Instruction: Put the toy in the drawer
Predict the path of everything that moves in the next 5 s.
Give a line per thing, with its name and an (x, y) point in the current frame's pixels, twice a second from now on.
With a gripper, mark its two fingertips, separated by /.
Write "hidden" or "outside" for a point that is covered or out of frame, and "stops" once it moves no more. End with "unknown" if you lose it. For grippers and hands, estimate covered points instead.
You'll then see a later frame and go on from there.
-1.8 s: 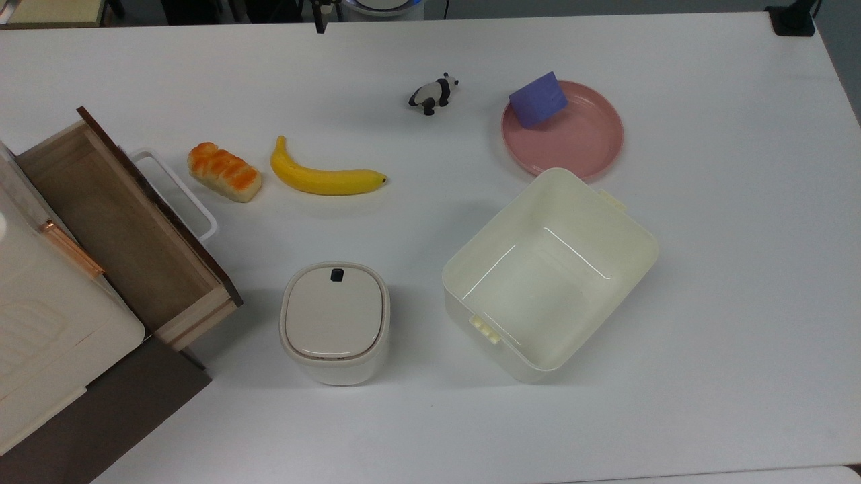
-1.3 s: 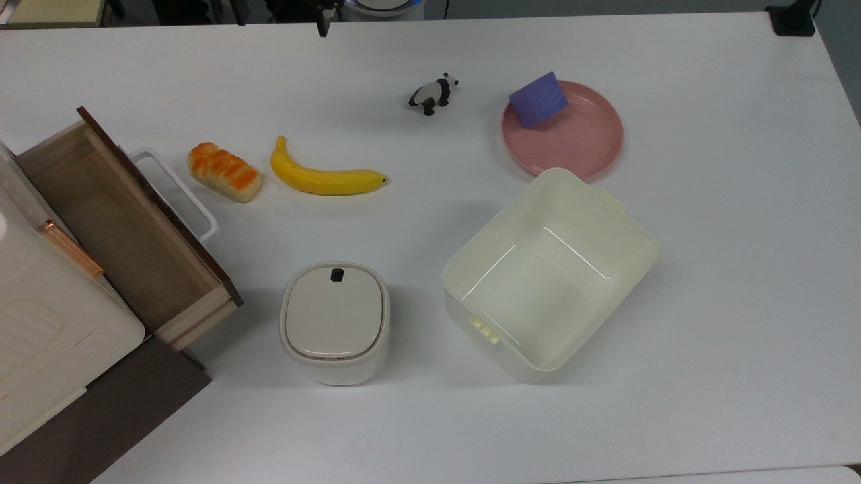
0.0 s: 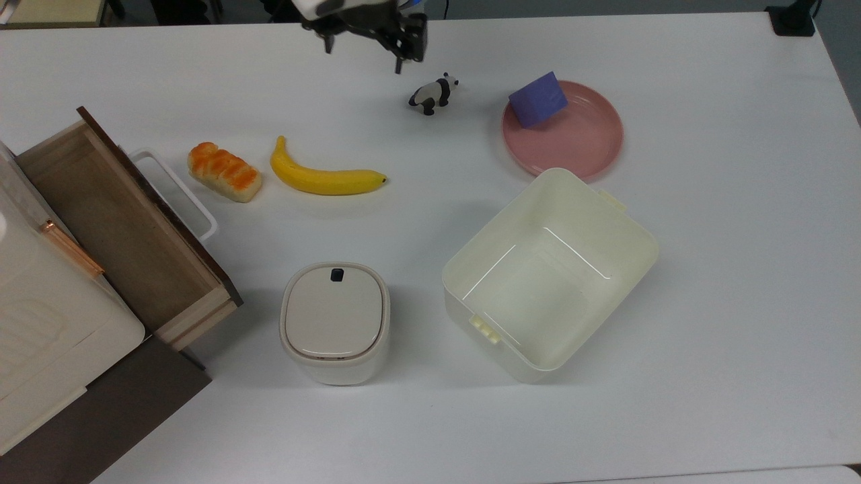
panda toy: (433, 94) (433, 94) (433, 94) hidden (436, 89) (436, 89) hidden hidden (350, 110) (235, 126) (112, 141)
gripper: (332, 47)/(396, 65) (370, 49)/(420, 80) (395, 55)/(440, 84) (406, 66)/(449, 91) (404, 62)/(448, 88) (406, 65)/(442, 84) (415, 70)/(431, 78) (406, 79)/(422, 88) (344, 94)/(362, 106) (237, 115)/(253, 130) (123, 131)/(136, 148)

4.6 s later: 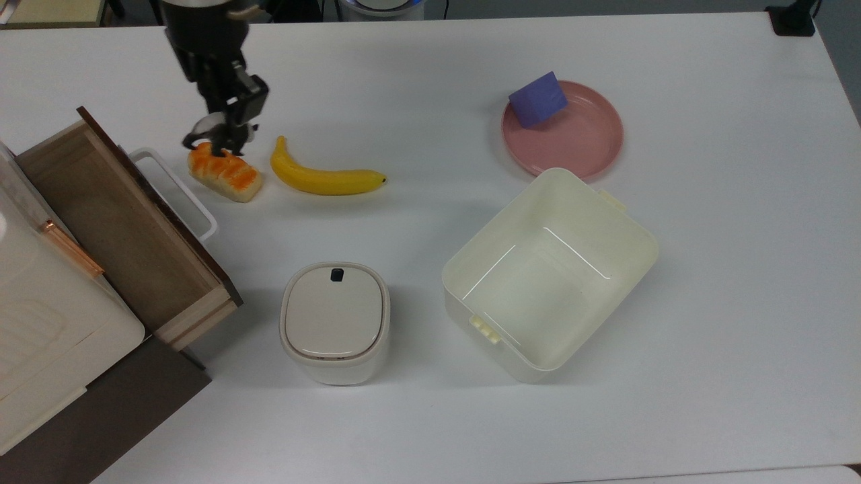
panda toy: (219, 130) (93, 143) (35, 151) (82, 179) (123, 221) (131, 235) stops
gripper: (223, 119)/(240, 134) (104, 132)/(115, 149) (35, 138)/(45, 157) (36, 139)/(50, 162) (22, 111)/(52, 168) (22, 97)/(49, 154) (133, 17)/(184, 59) outside outside/(287, 1) outside/(318, 11) (250, 17)/(324, 30)

